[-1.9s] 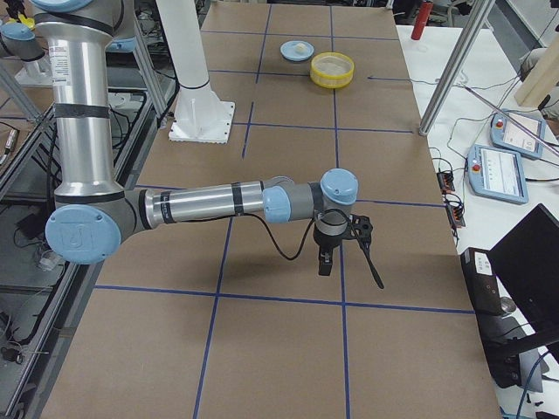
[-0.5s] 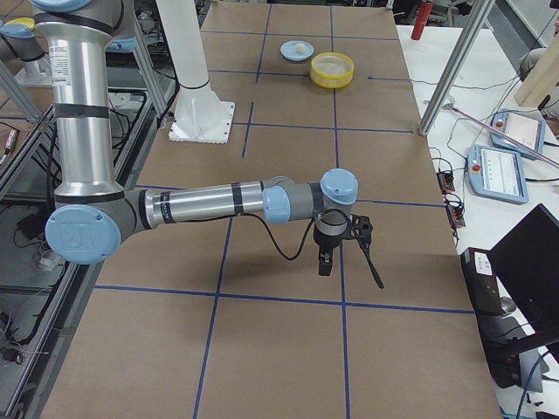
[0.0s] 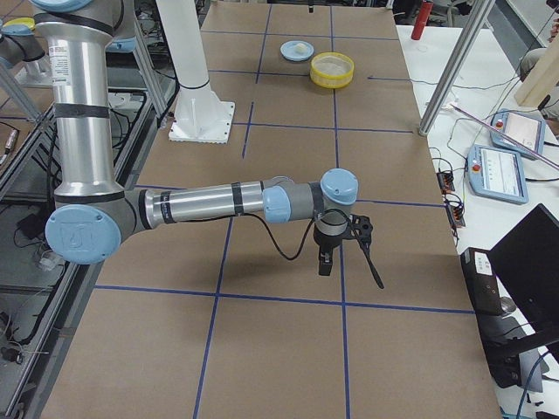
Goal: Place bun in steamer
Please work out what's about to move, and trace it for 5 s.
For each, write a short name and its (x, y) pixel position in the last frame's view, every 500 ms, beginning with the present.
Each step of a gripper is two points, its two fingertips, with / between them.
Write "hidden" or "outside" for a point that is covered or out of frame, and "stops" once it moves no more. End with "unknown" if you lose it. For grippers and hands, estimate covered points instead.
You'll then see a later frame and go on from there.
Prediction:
robot's left gripper: (309, 11)/(309, 18) (299, 33)/(300, 40) (303, 40)/(303, 48) (303, 45)/(304, 53) (301, 47)/(301, 56) (298, 48)/(298, 56) (298, 49)/(298, 56) (298, 51)/(298, 56) (298, 53)/(298, 55) (298, 52)/(298, 54) (296, 44)/(296, 46)

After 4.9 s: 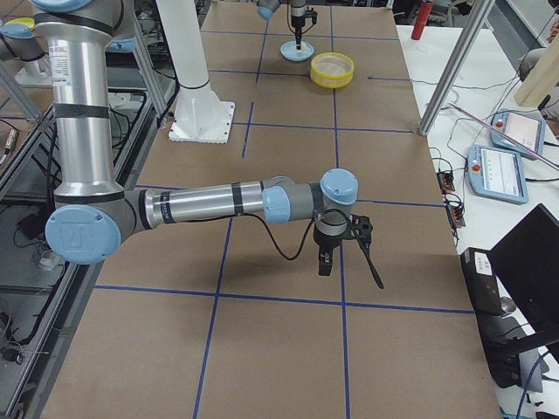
white bun: (300, 46) (310, 26) (319, 36) (328, 49) (332, 60) (331, 65) stops
robot's left gripper: (296, 47)/(296, 49) (306, 30)/(306, 32) (324, 27)/(324, 30) (329, 47)/(330, 50) (328, 64)/(328, 67) (328, 69)/(328, 72) (328, 66)/(328, 73) (331, 57)/(331, 67) (338, 25)/(337, 35) outside/(339, 2) outside

